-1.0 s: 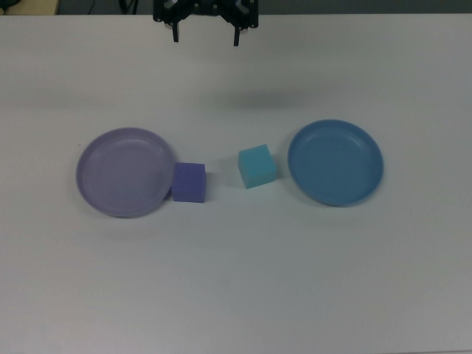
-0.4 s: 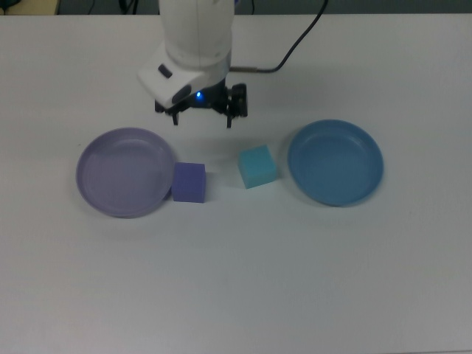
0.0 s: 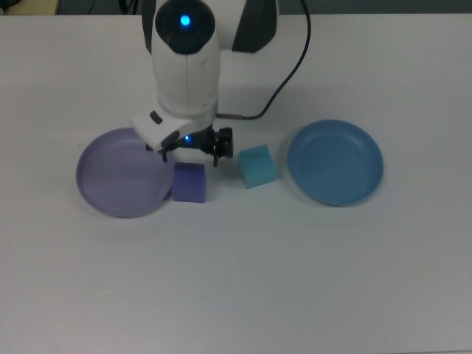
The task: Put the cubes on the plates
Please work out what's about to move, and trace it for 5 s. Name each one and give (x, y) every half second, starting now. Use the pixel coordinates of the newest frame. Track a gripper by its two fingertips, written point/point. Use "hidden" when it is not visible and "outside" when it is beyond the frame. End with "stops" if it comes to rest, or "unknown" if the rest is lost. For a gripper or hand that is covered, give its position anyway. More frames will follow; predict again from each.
purple cube: (189, 182) (189, 182) (201, 187) (144, 182) (120, 174) stops
light blue cube: (257, 167) (257, 167) (257, 167) (257, 167) (257, 167) (257, 167) (257, 167) (254, 168) (255, 168) (263, 162) (315, 144)
gripper: (168, 159)/(214, 163) (164, 175)/(206, 180) (186, 180)/(213, 183) (130, 173)/(157, 177) (102, 167)/(137, 171) (160, 169)/(205, 168) (245, 156)/(285, 146) (230, 160)/(271, 152) (236, 160)/(271, 152) (242, 159)/(265, 153) (306, 129)/(329, 123)

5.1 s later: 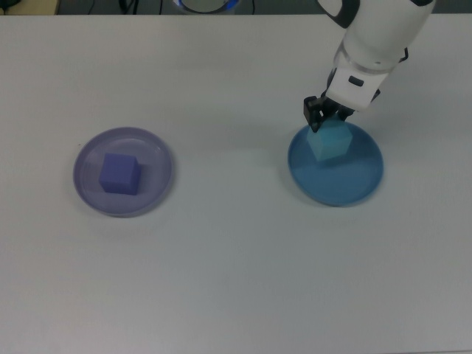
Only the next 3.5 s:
light blue cube: (329, 139) (318, 153) (327, 154) stops
gripper: (314, 128)/(336, 122) (314, 137)/(350, 131) (271, 81)/(320, 91) (178, 39)/(232, 42) (179, 43)/(234, 46) (173, 42)/(229, 45) stops

